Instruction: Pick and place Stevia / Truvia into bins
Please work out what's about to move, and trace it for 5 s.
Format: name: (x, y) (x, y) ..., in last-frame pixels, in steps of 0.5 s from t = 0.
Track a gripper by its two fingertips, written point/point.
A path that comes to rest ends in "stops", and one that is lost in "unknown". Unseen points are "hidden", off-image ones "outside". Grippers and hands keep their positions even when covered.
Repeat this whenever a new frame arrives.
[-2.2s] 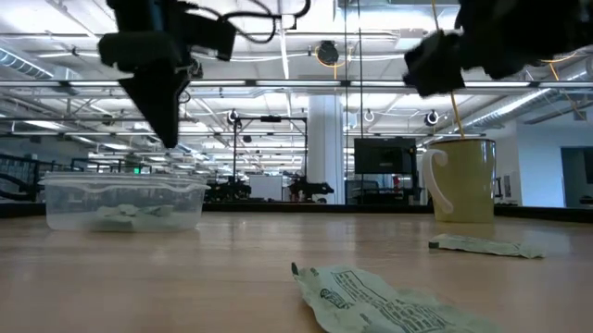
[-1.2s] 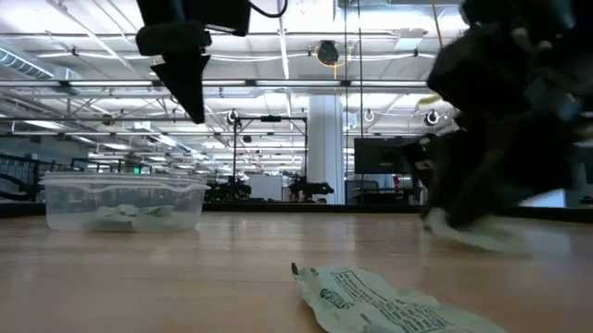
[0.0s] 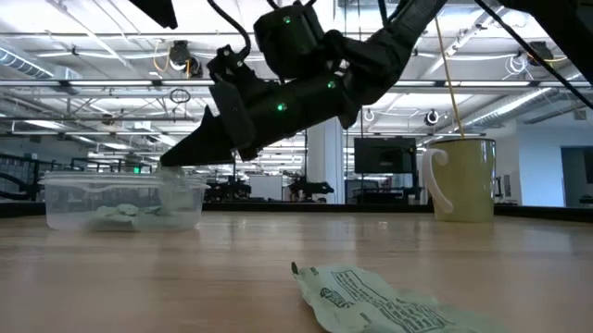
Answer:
flat green sweetener packet: (173, 190) (167, 216) stops
robot's right gripper: (167, 164)/(169, 165) (189, 146)/(192, 149) (415, 94)/(402, 105) outside outside outside outside outside outside outside outside

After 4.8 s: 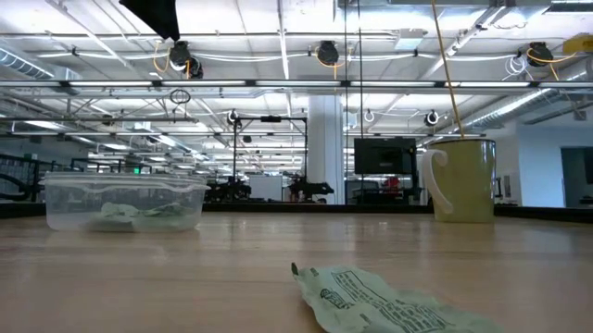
green sweetener packet: hidden (580, 191) (288, 92) (184, 147) (178, 169) (172, 191) (169, 204) stops
crinkled green sweetener packet: (387, 304) (387, 304) (387, 304) (387, 304) (387, 304) (387, 304) (387, 304) (387, 304) (387, 304) (388, 303) (313, 231)
robot's left gripper: (167, 38)/(177, 40) (167, 38)/(177, 40) (168, 38)/(176, 41) (167, 38)/(175, 41) (167, 39)/(174, 42) (168, 41)/(174, 43) (238, 20)/outside (304, 69)/(298, 43) (368, 183)/(354, 160) (343, 262)/(321, 267) (314, 276)/(305, 281)
robot's right gripper: outside (584, 205)/(581, 205) (288, 93)/(288, 93) (189, 142)/(189, 141) (186, 147)/(188, 146) (267, 137)/(259, 136) (381, 98)/(372, 102) (429, 68)/(414, 75) (420, 49)/(409, 55) stops

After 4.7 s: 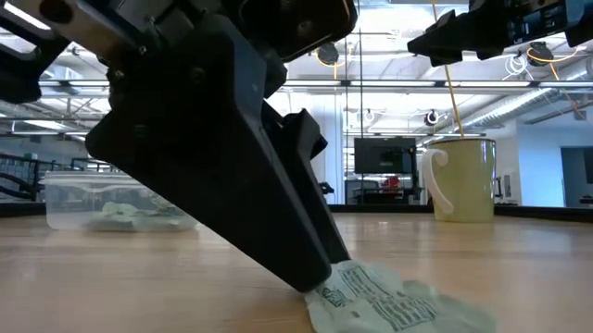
crinkled green sweetener packet: (389, 302) (261, 184) (153, 135) (119, 196) (113, 202) stops
robot's left gripper: (332, 272)/(309, 281) (270, 227)/(268, 228) (144, 137)/(143, 138) (123, 184)/(120, 186) (116, 179)/(107, 186) (152, 66)/(151, 65) (135, 68)/(130, 59) (146, 73)/(141, 66) (139, 40)/(132, 30) (147, 64)/(139, 56) (148, 81)/(141, 72)
robot's right gripper: (420, 49)/(408, 55) (421, 53)/(410, 60) (428, 71)/(416, 78) (429, 72)/(417, 79) (429, 72)/(417, 78) (449, 61)/(439, 65) (481, 60)/(468, 68) (499, 56)/(486, 66) (501, 59)/(486, 70) (494, 68)/(480, 79) (494, 89)/(480, 99)

